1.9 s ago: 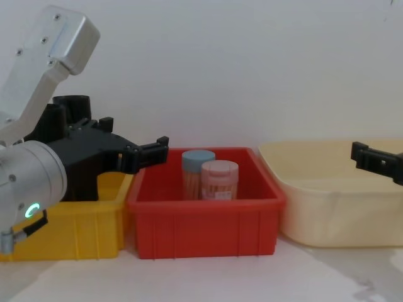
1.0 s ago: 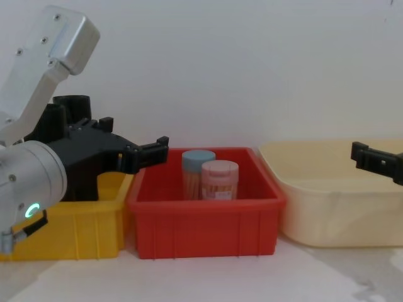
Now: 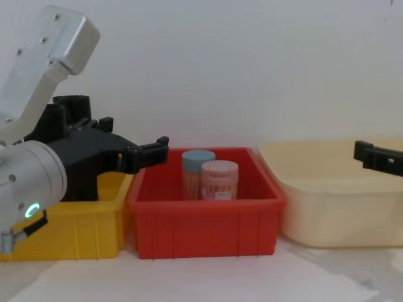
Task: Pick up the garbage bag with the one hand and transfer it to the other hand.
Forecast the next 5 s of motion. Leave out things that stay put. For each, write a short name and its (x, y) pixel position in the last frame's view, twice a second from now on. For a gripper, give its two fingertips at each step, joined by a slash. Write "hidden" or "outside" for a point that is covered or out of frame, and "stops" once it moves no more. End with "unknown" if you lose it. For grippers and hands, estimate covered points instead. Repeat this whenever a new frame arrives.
pink-lidded toothpick jar: (219, 193) (219, 193) (219, 193) (219, 193) (219, 193) (219, 193) (219, 193) (218, 193) (213, 193) (217, 177) (253, 118)
robot's right gripper: (357, 148)/outside (309, 144)/(359, 130) (253, 152)/(299, 135) (219, 158)/(264, 138) (200, 170)/(241, 146) (196, 174)/(235, 149) (192, 178)/(230, 152) (186, 186)/(224, 159) (187, 187)/(218, 164) (191, 178)/(217, 160) (227, 103)/(256, 88)

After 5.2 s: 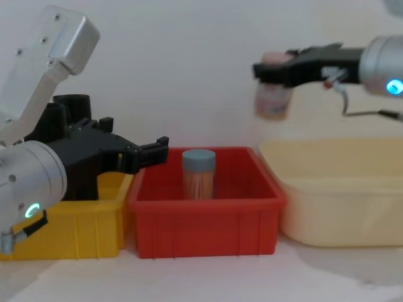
pink-lidded toothpick jar: (275, 86) (316, 131) (321, 177) (327, 178) stops
black garbage bag roll: (50, 167) (50, 167) (50, 167) (50, 167) (50, 167) (50, 167) (50, 167) (50, 167) (52, 167) (58, 163) (67, 142)
robot's left gripper: (115, 118)/(168, 138) (115, 118)/(168, 138) (115, 118)/(168, 138) (117, 118)/(169, 138) (113, 122)/(167, 139) (63, 130)/(124, 143) (10, 126)/(73, 138) (14, 132)/(70, 143) (48, 136)/(88, 145) (65, 137)/(86, 142) (76, 116)/(93, 119)
robot's right gripper: (255, 70)/(285, 56) (306, 71)/(347, 48) (331, 109)/(371, 81) (340, 121)/(379, 91) (343, 124)/(381, 94) stops

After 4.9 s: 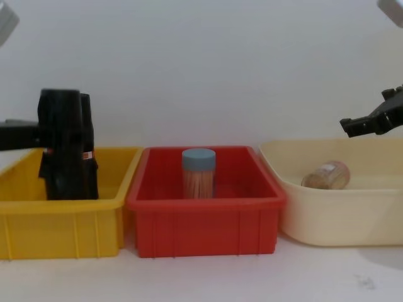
black garbage bag roll: (64, 155) (80, 90) (110, 74) (152, 75) (183, 73) (205, 70) (212, 69) stops
robot's left gripper: (73, 127)/(90, 131) (89, 58)/(105, 60) (117, 47)/(133, 51) (162, 52)/(177, 55) (191, 48)/(206, 50) (213, 45)/(227, 46) (219, 44)/(234, 45) stops
robot's right gripper: (343, 125)/(382, 95) (343, 125)/(382, 95) (344, 125)/(382, 95) (343, 125)/(382, 95) (343, 125)/(382, 95) (342, 124)/(381, 95) (325, 116)/(360, 86) (280, 117)/(311, 86) (236, 126)/(267, 101) (221, 116)/(255, 101) (207, 111)/(241, 99)

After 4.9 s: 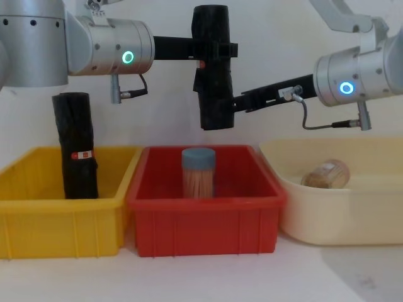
black garbage bag roll: (213, 68) (214, 69) (213, 69) (225, 69) (238, 70) (260, 73) (323, 92) (379, 133) (401, 161) (401, 169) (401, 172)
robot's left gripper: (222, 44)/(236, 44) (222, 44)/(236, 44) (222, 44)/(236, 44) (220, 44)/(239, 44) (212, 43)/(248, 45) stops
robot's right gripper: (211, 111)/(245, 99) (193, 109)/(226, 99) (182, 104)/(214, 96) (184, 101)/(205, 97) (191, 100)/(212, 94) (237, 104)/(257, 97) (307, 116)/(328, 107) (376, 131)/outside outside outside (401, 137)/outside

